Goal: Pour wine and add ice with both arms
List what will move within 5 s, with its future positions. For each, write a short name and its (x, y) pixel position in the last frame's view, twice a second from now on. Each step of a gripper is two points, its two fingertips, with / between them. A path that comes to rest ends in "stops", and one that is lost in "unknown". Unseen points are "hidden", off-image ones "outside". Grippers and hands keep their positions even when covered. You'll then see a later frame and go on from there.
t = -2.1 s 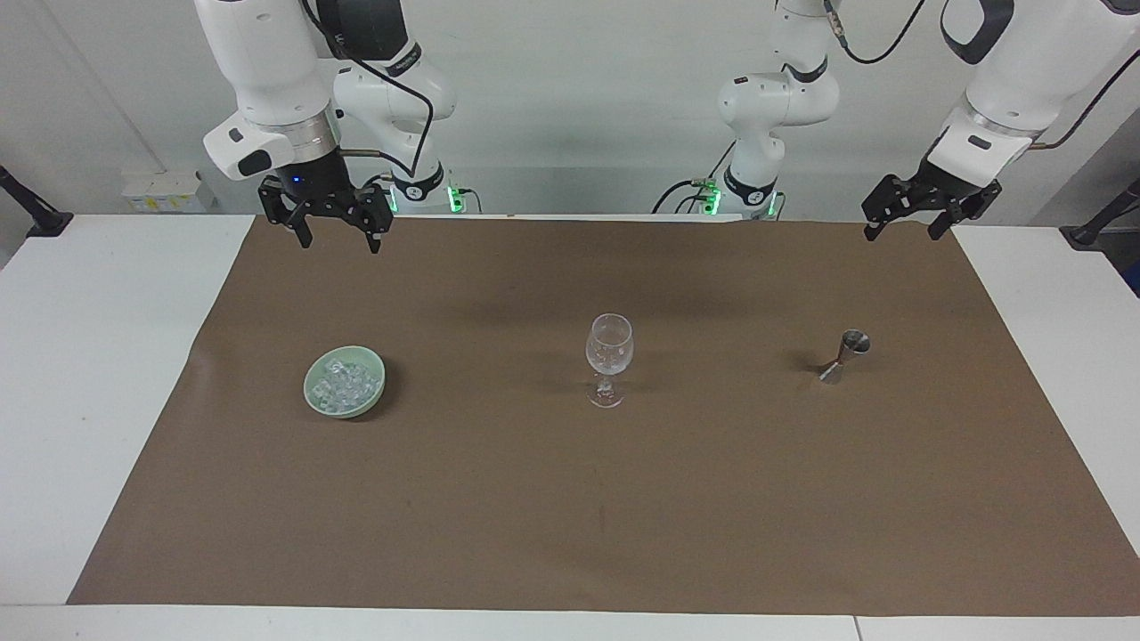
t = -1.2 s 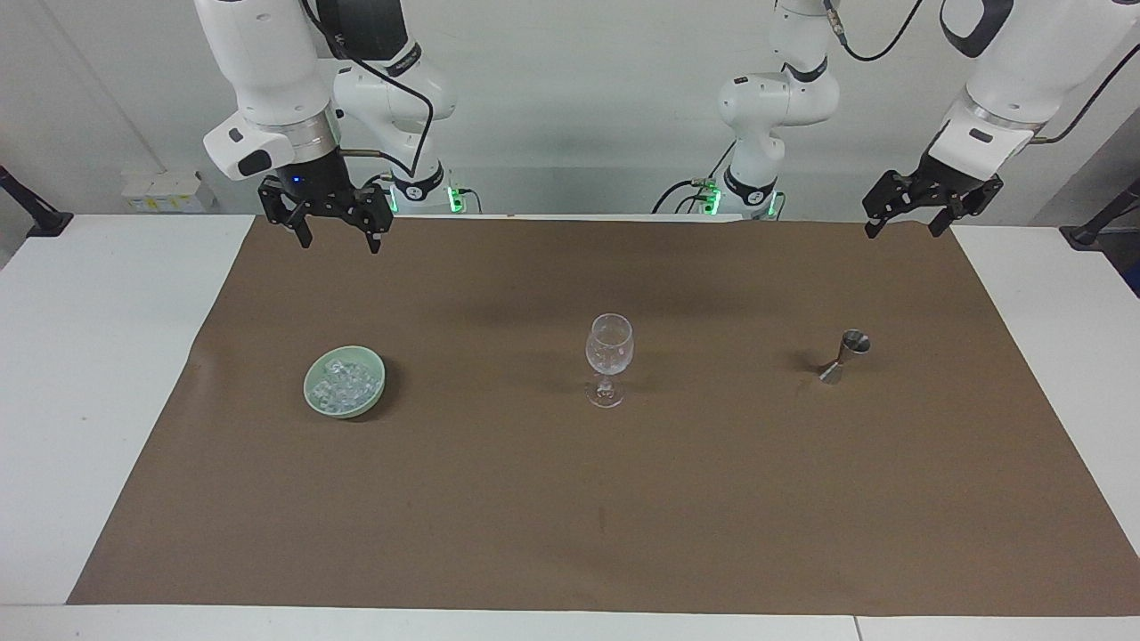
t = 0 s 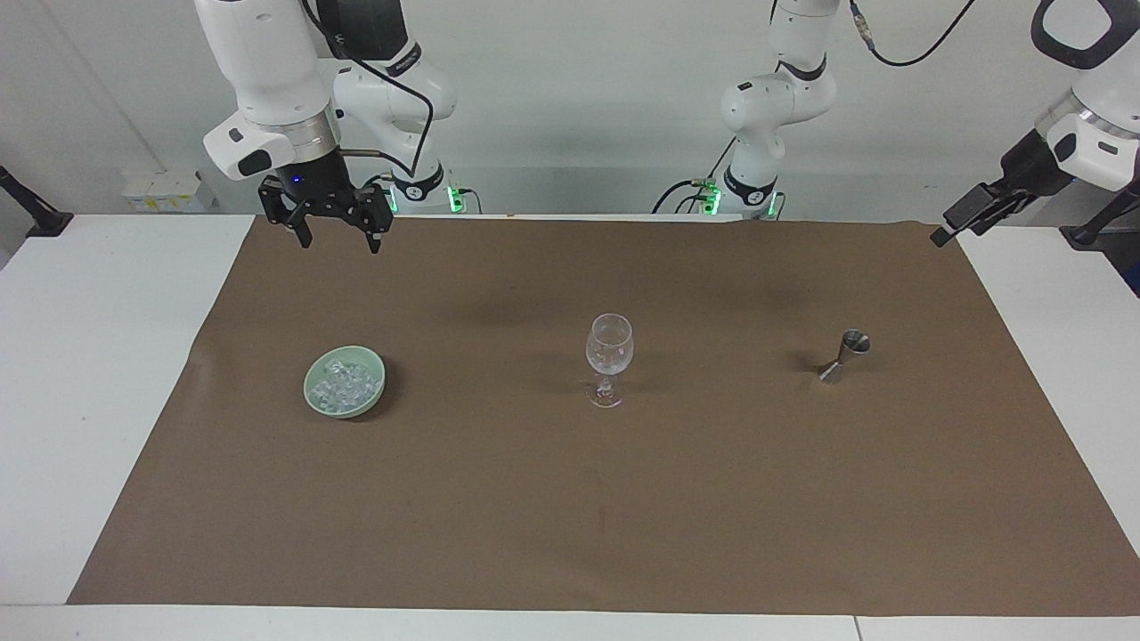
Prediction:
robot's left gripper: (939, 241)/(975, 231) (946, 269)/(964, 253) (933, 275)/(933, 252) (932, 304)/(916, 274) (929, 324)/(909, 291) (928, 329)/(907, 295) (917, 346)/(896, 307) (904, 356)/(885, 316) (888, 368)/(870, 328) (874, 374)/(858, 333) (860, 378)/(846, 337)

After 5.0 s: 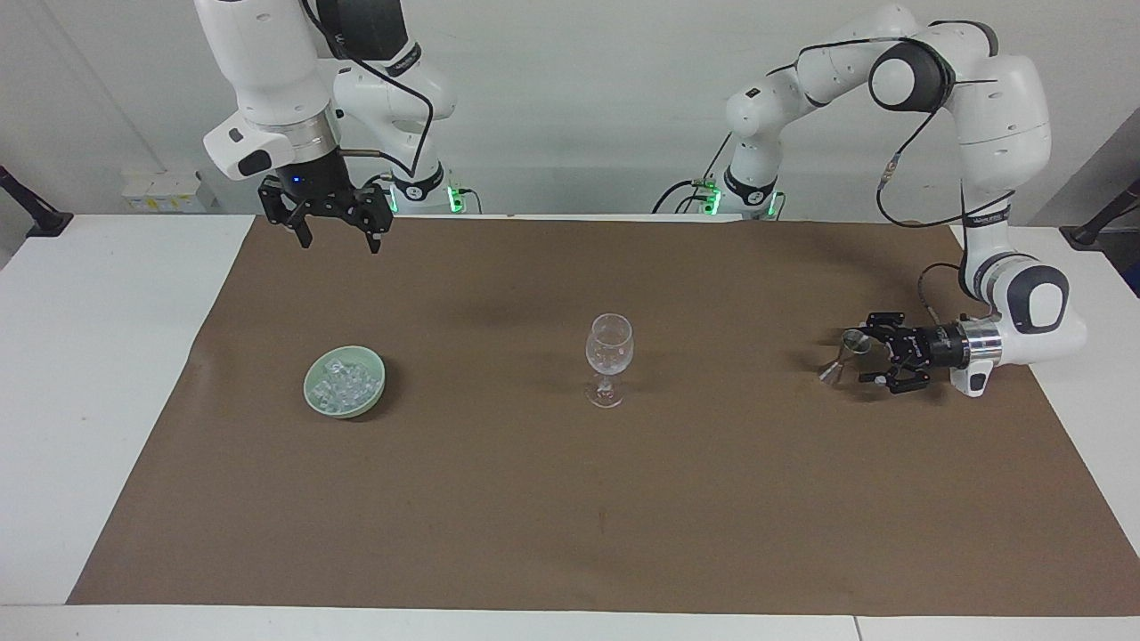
robot's left gripper: (861, 378)/(848, 337) (854, 381)/(841, 340) (851, 383)/(838, 342) (847, 381)/(836, 347) (845, 379)/(835, 349) (843, 377)/(835, 352) (841, 375)/(834, 354) stops

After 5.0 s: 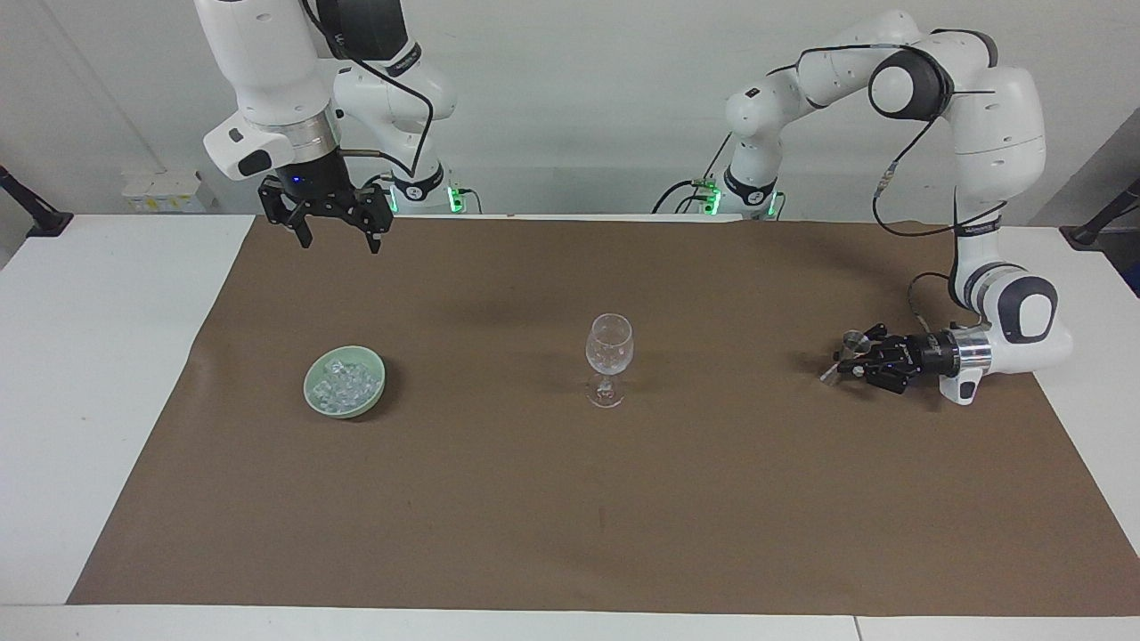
metal jigger: (844, 356) (842, 360) (835, 366) (817, 379) (783, 389) (759, 386) (723, 377) (698, 362) (690, 357) (678, 351) (672, 347)
robot's left gripper: (839, 369)/(836, 359) (840, 371)/(837, 361) (835, 376)/(831, 366) (817, 391)/(813, 381) (780, 405)/(776, 394) (759, 399)/(754, 388) (722, 390)/(718, 379) (701, 375)/(696, 364) (694, 370)/(689, 360) (678, 363)/(673, 355) (675, 361)/(669, 352)

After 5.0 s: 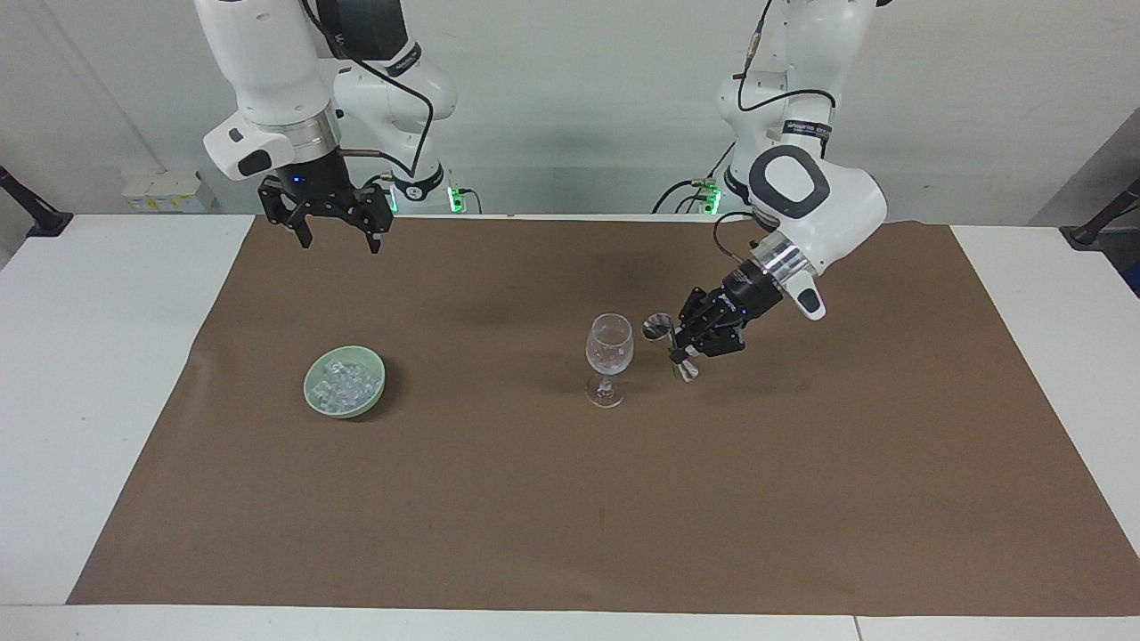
metal jigger: (672, 347) (664, 340) (659, 337) stops
robot's left gripper: (674, 360)/(669, 352) (667, 352)/(661, 345) (660, 348)/(654, 341) stops

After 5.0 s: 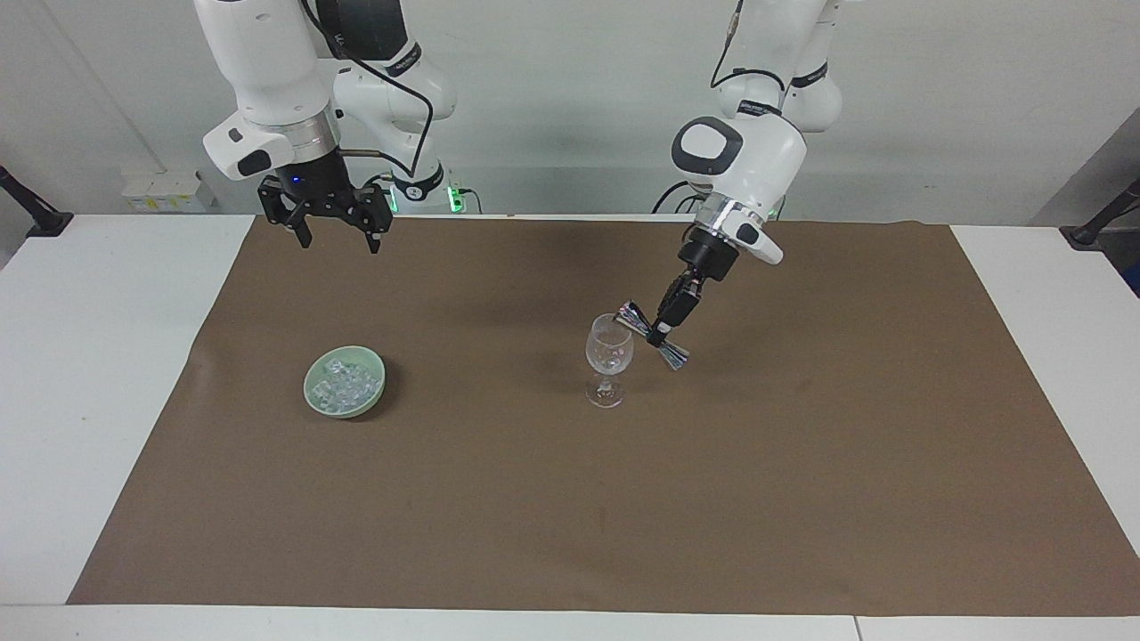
metal jigger: (652, 335) (650, 336) (651, 338) (652, 338) (652, 340) (649, 340) (641, 339) (641, 340) (667, 345) (735, 327) (808, 300)
robot's left gripper: (653, 344)/(652, 342) (651, 344)/(650, 342) (652, 347)/(652, 346) (652, 347)/(654, 347) (652, 349)/(655, 350) (648, 347)/(652, 349) (641, 345)/(646, 347) (642, 349)/(646, 350) (666, 353)/(666, 352) (742, 336)/(738, 333) (815, 305)/(808, 300)

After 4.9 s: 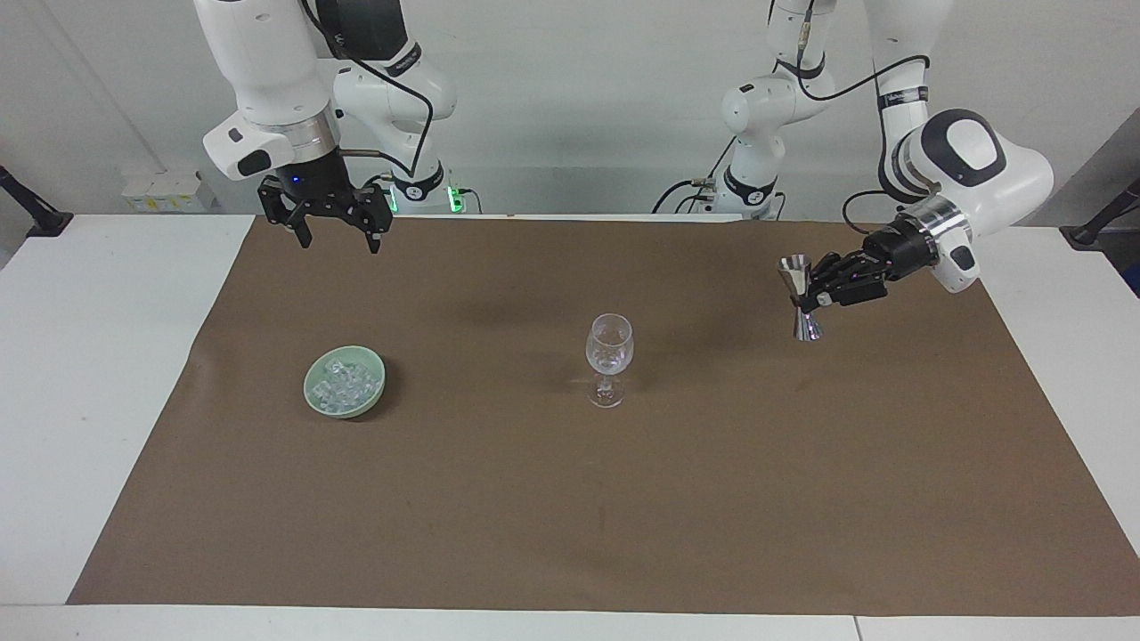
metal jigger: (800, 297) (834, 310) (848, 332) (849, 345) (849, 353) (847, 357) stops
robot's left gripper: (801, 308)/(795, 304) (835, 323)/(828, 315) (848, 344)/(842, 334) (852, 359)/(846, 349) (847, 364)/(842, 354) (843, 367)/(839, 357) (842, 370)/(837, 360) (841, 373)/(837, 363) (843, 376)/(838, 366) stops

